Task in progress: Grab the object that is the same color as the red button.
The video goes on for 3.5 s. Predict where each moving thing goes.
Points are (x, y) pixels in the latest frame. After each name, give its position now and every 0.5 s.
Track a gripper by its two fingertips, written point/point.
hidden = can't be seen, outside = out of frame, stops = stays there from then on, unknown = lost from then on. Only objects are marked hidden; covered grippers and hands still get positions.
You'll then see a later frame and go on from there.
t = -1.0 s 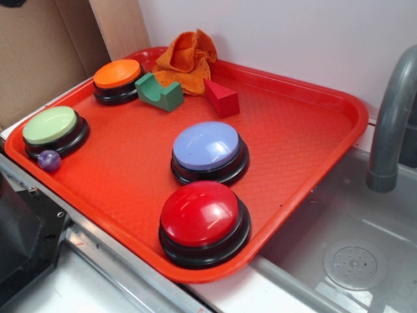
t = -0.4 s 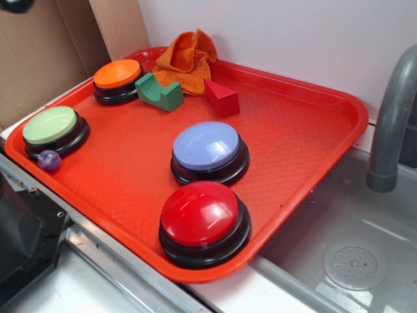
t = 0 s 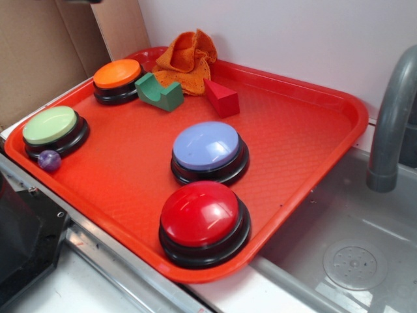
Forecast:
red wedge block: (222, 98) (222, 98) (222, 98) (222, 98) (222, 98) (220, 97) (208, 88) (163, 57)
robot's right gripper: (50, 0)/(97, 2) (122, 15)/(177, 5) (167, 59)/(218, 47) (188, 89)/(233, 75) (198, 108)/(240, 94) (210, 115)/(237, 107) (195, 97)/(225, 96) (136, 69)/(166, 73)

